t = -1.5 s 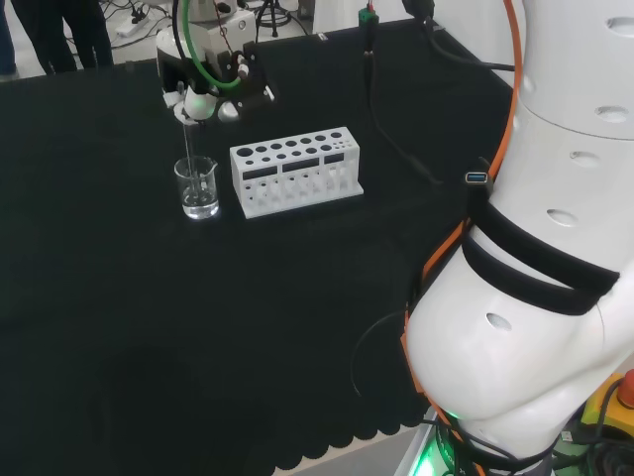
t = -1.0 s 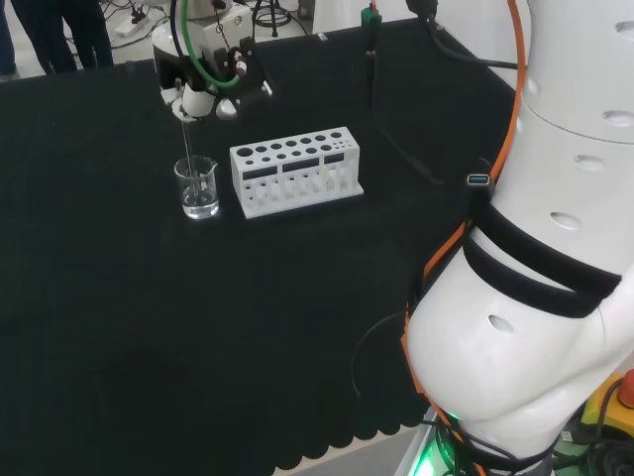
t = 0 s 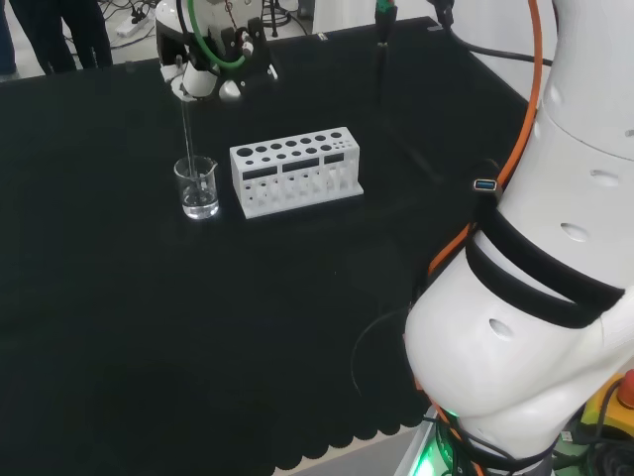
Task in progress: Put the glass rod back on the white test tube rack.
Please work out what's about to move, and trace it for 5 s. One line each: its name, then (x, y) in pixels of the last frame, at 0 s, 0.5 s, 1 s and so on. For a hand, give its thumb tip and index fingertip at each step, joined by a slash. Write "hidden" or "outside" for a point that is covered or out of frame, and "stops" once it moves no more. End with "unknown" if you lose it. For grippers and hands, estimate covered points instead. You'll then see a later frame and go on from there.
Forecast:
glass rod: (186, 117) (205, 96) (224, 75) (264, 53) (296, 43) (315, 41) (334, 41) (350, 40) (342, 44) (332, 48) (323, 51)
five-fingered robot hand: (173, 72)/(184, 94) (195, 46)/(204, 69) (217, 19)/(225, 44) (258, 3)/(264, 23) (290, 0)/(296, 13) (310, 0)/(317, 11) (330, 0)/(336, 10) (347, 0)/(352, 8) (339, 0)/(344, 12) (328, 0)/(333, 16) (319, 1)/(324, 21)

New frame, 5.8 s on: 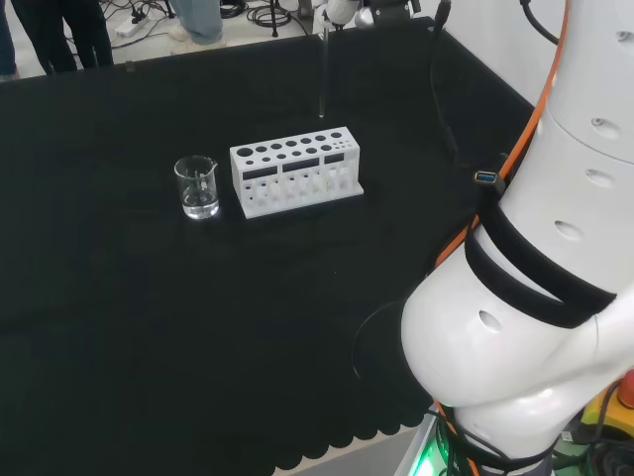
glass rod: (325, 56) (328, 61) (330, 66) (328, 68) (324, 74) (319, 80) (320, 85) (318, 95) (317, 105) (316, 114) (316, 120)
five-fingered robot hand: (321, 9)/(327, 26) (324, 13)/(329, 32) (326, 16)/(331, 37) (323, 17)/(329, 40) (320, 24)/(326, 46) (314, 32)/(321, 53) (315, 37)/(321, 58) (312, 48)/(319, 68) (310, 59)/(317, 78) (307, 67)/(315, 87) (305, 66)/(316, 89)

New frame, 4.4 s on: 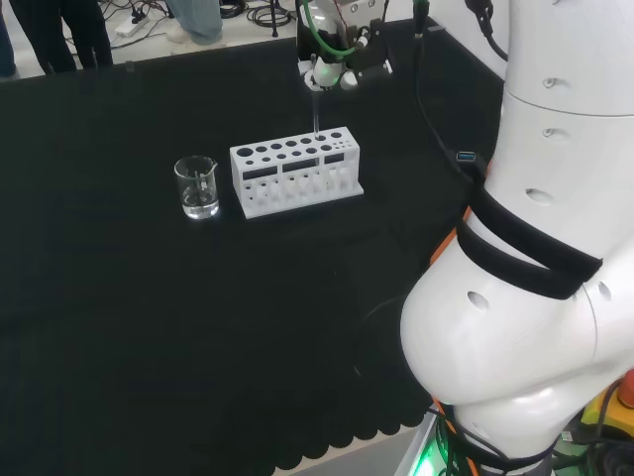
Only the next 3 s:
glass rod: (316, 113) (316, 119) (317, 124) (317, 130) (317, 130) (321, 126) (326, 121)
five-fingered robot hand: (308, 67)/(315, 86) (305, 66)/(316, 89) (302, 65)/(316, 92) (299, 64)/(317, 94) (298, 55)/(317, 88) (304, 42)/(323, 76) (309, 32)/(328, 67)

